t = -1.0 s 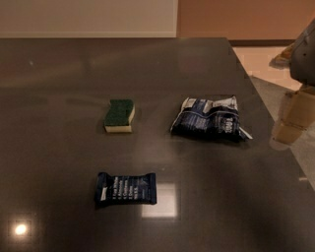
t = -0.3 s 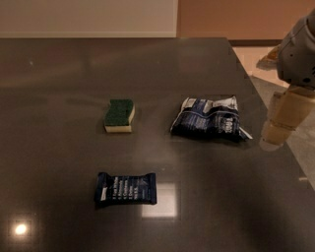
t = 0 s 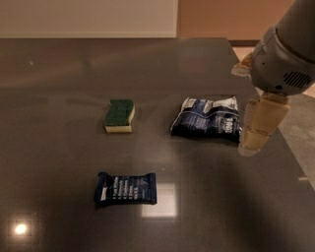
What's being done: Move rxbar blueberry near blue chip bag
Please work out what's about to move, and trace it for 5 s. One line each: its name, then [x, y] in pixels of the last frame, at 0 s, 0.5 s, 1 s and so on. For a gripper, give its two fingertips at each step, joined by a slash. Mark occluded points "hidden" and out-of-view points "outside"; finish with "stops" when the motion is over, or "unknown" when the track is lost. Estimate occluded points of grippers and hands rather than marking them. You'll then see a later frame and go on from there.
dark blue rxbar blueberry bar: [126, 189] [126, 189] [126, 189] [126, 189] [126, 189] [126, 189] [126, 188] [127, 190] [128, 198] [156, 169] [184, 142]
robot gripper: [247, 153]/[234, 71] [208, 169]/[193, 88] [172, 190]/[157, 107] [152, 211]/[141, 128] [145, 225]/[136, 142] [141, 227]/[134, 155] [139, 210]/[135, 168] [138, 201]/[136, 178] [139, 207]/[137, 185] [165, 179]/[165, 159] [192, 152]/[194, 133]

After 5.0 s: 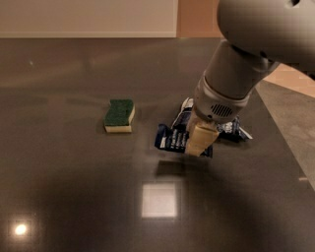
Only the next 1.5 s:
dark blue rxbar blueberry bar: [184, 142] [195, 142] [205, 142] [212, 142]
robot gripper: [192, 152]/[194, 133] [201, 151]/[205, 133] [210, 149]/[215, 133] [217, 149]/[221, 132]

